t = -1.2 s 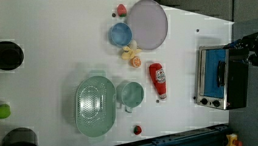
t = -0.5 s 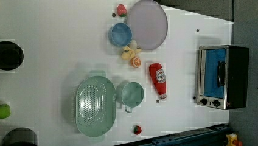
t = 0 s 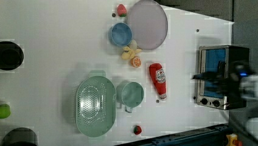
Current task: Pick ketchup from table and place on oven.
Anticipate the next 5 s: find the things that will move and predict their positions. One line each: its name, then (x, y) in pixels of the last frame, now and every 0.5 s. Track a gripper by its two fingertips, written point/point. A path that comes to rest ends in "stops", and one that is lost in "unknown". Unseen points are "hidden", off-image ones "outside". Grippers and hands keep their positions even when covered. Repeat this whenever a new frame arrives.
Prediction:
red ketchup bottle: (158, 79) (158, 79) (158, 79) (165, 78) (182, 75) (199, 72) (234, 70) (257, 68) (257, 74) (256, 75) (243, 70)
left gripper: (191, 78)/(205, 79) (175, 81)/(188, 81) (159, 84)/(170, 83) (157, 84)/(168, 84) (173, 81)/(186, 82) (190, 78)/(204, 80) (212, 79)/(227, 80) outside outside outside outside
right gripper: outside outside outside outside outside outside outside outside (255, 74)/(257, 77) (247, 75)/(250, 77) (236, 70)/(238, 73)

